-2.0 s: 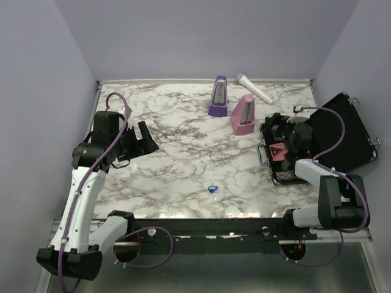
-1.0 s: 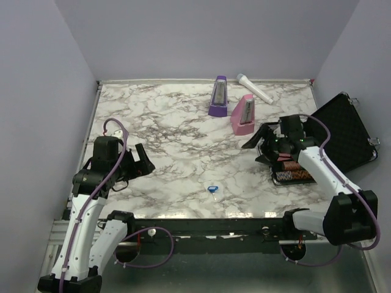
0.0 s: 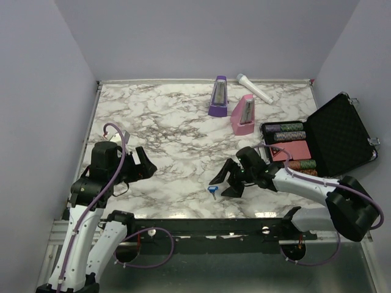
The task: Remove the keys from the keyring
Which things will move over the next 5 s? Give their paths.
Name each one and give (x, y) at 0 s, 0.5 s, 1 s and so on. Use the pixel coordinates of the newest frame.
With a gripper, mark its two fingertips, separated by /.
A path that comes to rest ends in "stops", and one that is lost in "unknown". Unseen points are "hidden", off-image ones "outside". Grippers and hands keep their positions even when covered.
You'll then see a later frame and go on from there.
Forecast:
key with blue tag on keyring: (213, 191) (213, 191) (213, 191) (211, 188) (206, 181) (198, 170) (196, 162) (196, 157) (197, 152) (196, 143) (191, 131)
robot's left gripper: (139, 170)/(156, 167) (141, 171)/(159, 169) (141, 170)/(159, 169) (141, 170)/(159, 169) (141, 170)/(158, 169) (138, 163)/(156, 163) (145, 157)/(160, 165) (154, 151)/(165, 163) (160, 148)/(169, 163) (170, 146)/(176, 163) (171, 135)/(177, 154)
robot's right gripper: (211, 183)/(221, 193) (210, 183)/(218, 191) (212, 186)/(216, 190) (212, 186)/(212, 186) (208, 180)/(208, 180) (201, 167)/(201, 167) (198, 158)/(198, 158) (199, 155)/(199, 155) (200, 149)/(200, 149) (199, 140)/(199, 140) (195, 129)/(195, 129)

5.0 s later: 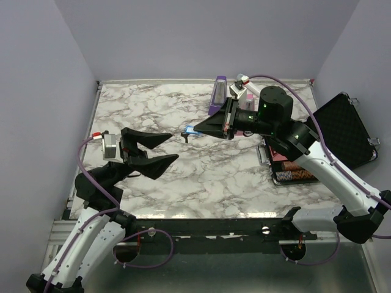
key with blue tag on keyring: (191, 131) (187, 126) (186, 125) (185, 124) (185, 123) (185, 121) (184, 132) (182, 160) (189, 169) (193, 165) (195, 162)
robot's left gripper: (172, 134)/(178, 153) (176, 126)/(182, 139) (172, 118)/(182, 133) (178, 119)/(184, 127) (181, 119)/(184, 122) (182, 118)/(182, 118) (183, 124)/(183, 124) (185, 159)/(185, 159) (193, 168)/(193, 168) (196, 162)/(196, 162) (197, 159)/(197, 159)
robot's right gripper: (195, 128)/(195, 128) (191, 123)/(191, 123) (190, 121)/(190, 121) (189, 121)/(189, 121) (189, 119)/(189, 119) (189, 118)/(189, 118) (189, 124)/(195, 132) (198, 139)/(208, 137) (193, 149)/(195, 148) stops

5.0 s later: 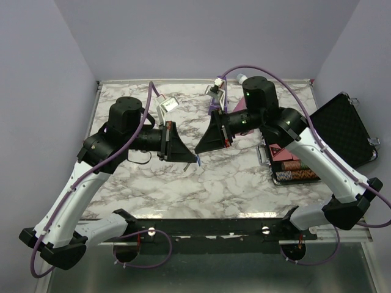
key with blue tag on keyring: (195, 162) (200, 153) (198, 139) (193, 141) (191, 154) (192, 161) (192, 163) (192, 163) (195, 158) (200, 141) (205, 123)
robot's left gripper: (197, 159)/(197, 159) (200, 148)/(200, 148) (199, 135)/(199, 135) (193, 134)/(193, 134) (196, 154)/(196, 154) (196, 158)/(196, 158) (194, 161)/(194, 161) (195, 160)/(195, 160) (198, 155)/(198, 155) (204, 142)/(204, 142) (207, 120)/(207, 120)
robot's right gripper: (195, 151)/(195, 151) (197, 142)/(197, 142) (197, 138)/(198, 135) (199, 138)/(201, 133) (197, 151)/(198, 146) (195, 153)/(196, 150) (193, 151)/(194, 148) (193, 151)/(193, 151) (195, 148)/(195, 148) (197, 135)/(197, 135) (196, 114)/(196, 114)

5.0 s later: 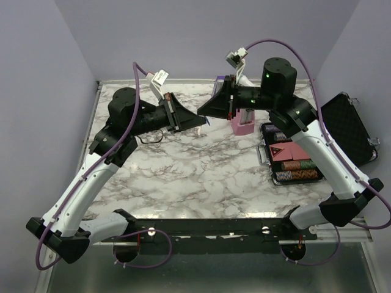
key with blue tag on keyring: (205, 123) (204, 115) (198, 122) (194, 143) (190, 155) (189, 155) (195, 151) (199, 152) stops
robot's left gripper: (207, 119)/(207, 119) (206, 104)/(206, 104) (198, 115)/(198, 115) (192, 143)/(192, 143) (193, 155)/(193, 155) (191, 153)/(191, 153) (197, 148)/(197, 148) (201, 150)/(201, 150) stops
robot's right gripper: (196, 113)/(196, 113) (193, 99)/(193, 98) (186, 110)/(188, 107) (190, 110)/(192, 108) (197, 117)/(199, 116) (196, 124)/(197, 123) (200, 135)/(201, 135) (199, 139)/(200, 138) (201, 141)/(201, 141) (200, 142)/(200, 141) (199, 144)/(199, 144)

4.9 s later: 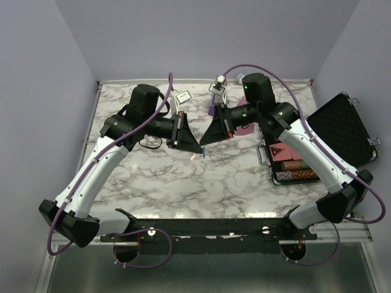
key with blue tag on keyring: (200, 154) (202, 143) (205, 126) (207, 120) (206, 126) (204, 140) (202, 155) (205, 161) (206, 161) (207, 159) (208, 157)
robot's left gripper: (203, 150)/(203, 150) (205, 141)/(205, 141) (205, 123)/(205, 123) (207, 110)/(207, 110) (207, 116)/(207, 116) (199, 131)/(199, 131) (201, 151)/(201, 151) (206, 158)/(206, 158) (209, 158)/(209, 158) stops
robot's right gripper: (199, 143)/(200, 143) (199, 134)/(199, 134) (199, 117)/(199, 117) (199, 105)/(199, 105) (194, 117)/(195, 115) (199, 123)/(202, 117) (202, 138)/(205, 133) (205, 148)/(207, 145) (206, 151)/(207, 148) stops

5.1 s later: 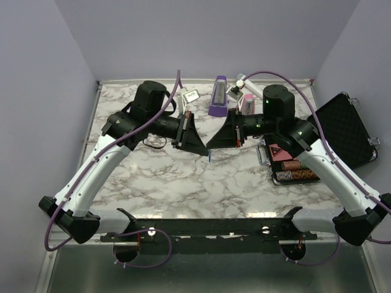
key with blue tag on keyring: (208, 156) (209, 143) (213, 124) (213, 120) (206, 132) (202, 151) (202, 163) (202, 163) (202, 163) (203, 161) (205, 151)
robot's left gripper: (210, 153)/(210, 153) (213, 138)/(213, 138) (213, 118)/(213, 118) (216, 116)/(216, 116) (210, 125)/(210, 125) (205, 145)/(205, 145) (205, 160)/(205, 160) (206, 160)/(206, 160) (206, 161)/(206, 161) (207, 158)/(207, 158) (209, 149)/(209, 149)
robot's right gripper: (206, 146)/(206, 146) (207, 131)/(207, 131) (207, 112)/(207, 112) (205, 105)/(208, 105) (202, 115)/(207, 112) (202, 136)/(206, 130) (208, 150)/(210, 147) (208, 153)/(209, 151) (205, 152)/(206, 151) (205, 151)/(205, 151) (206, 142)/(206, 142)

